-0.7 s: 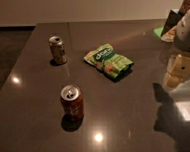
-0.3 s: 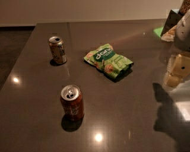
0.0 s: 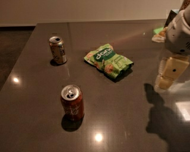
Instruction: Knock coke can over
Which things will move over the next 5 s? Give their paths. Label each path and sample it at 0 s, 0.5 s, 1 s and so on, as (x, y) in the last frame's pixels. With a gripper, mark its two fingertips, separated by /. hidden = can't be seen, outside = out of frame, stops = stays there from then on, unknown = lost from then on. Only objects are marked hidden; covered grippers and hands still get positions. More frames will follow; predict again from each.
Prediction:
red coke can: (73, 103) (73, 103) (73, 103) (73, 103) (73, 103) (73, 103) (72, 102) (73, 99) (77, 93) (80, 92) (80, 93)
robot gripper: (159, 91)/(153, 39) (138, 101)/(129, 48) (119, 113)/(107, 57) (101, 125)/(89, 65) (85, 132)/(75, 72) (74, 129)/(68, 75) (67, 120)/(64, 81) (64, 110)/(62, 83) (68, 105)/(67, 80) (72, 102)/(71, 79) (73, 104)/(72, 81)

